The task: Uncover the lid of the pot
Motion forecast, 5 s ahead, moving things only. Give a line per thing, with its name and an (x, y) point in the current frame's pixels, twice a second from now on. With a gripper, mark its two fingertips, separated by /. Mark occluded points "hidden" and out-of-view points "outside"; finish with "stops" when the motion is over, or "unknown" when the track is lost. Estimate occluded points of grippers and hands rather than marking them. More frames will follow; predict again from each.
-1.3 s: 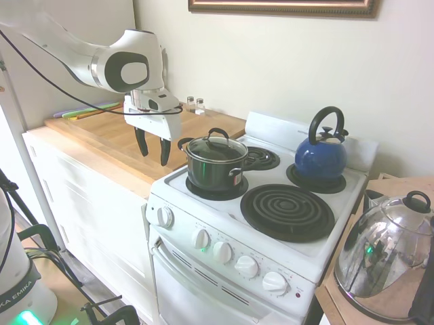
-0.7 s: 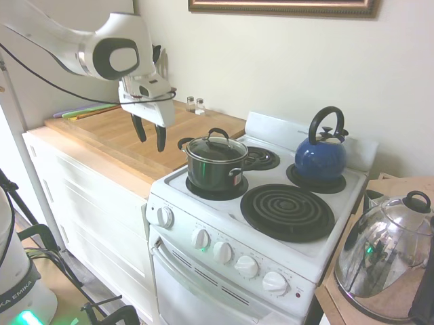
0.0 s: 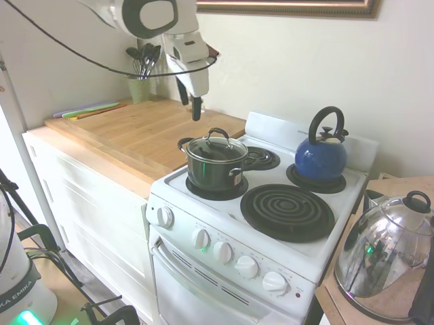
glass pot lid with black handle: (217, 148) (217, 148) (217, 148) (217, 148) (218, 148) (219, 143) (201, 115) (182, 89) (180, 95) (182, 119) (182, 131)
robot gripper: (185, 104)/(196, 120) (200, 116)/(207, 130) (214, 126)/(217, 139) (218, 132)/(219, 142) (220, 136)/(221, 142) (221, 133)/(223, 137) (202, 104)/(204, 108) (181, 79)/(183, 82) (179, 87)/(182, 89) (182, 112)/(184, 114) (181, 124)/(184, 126)

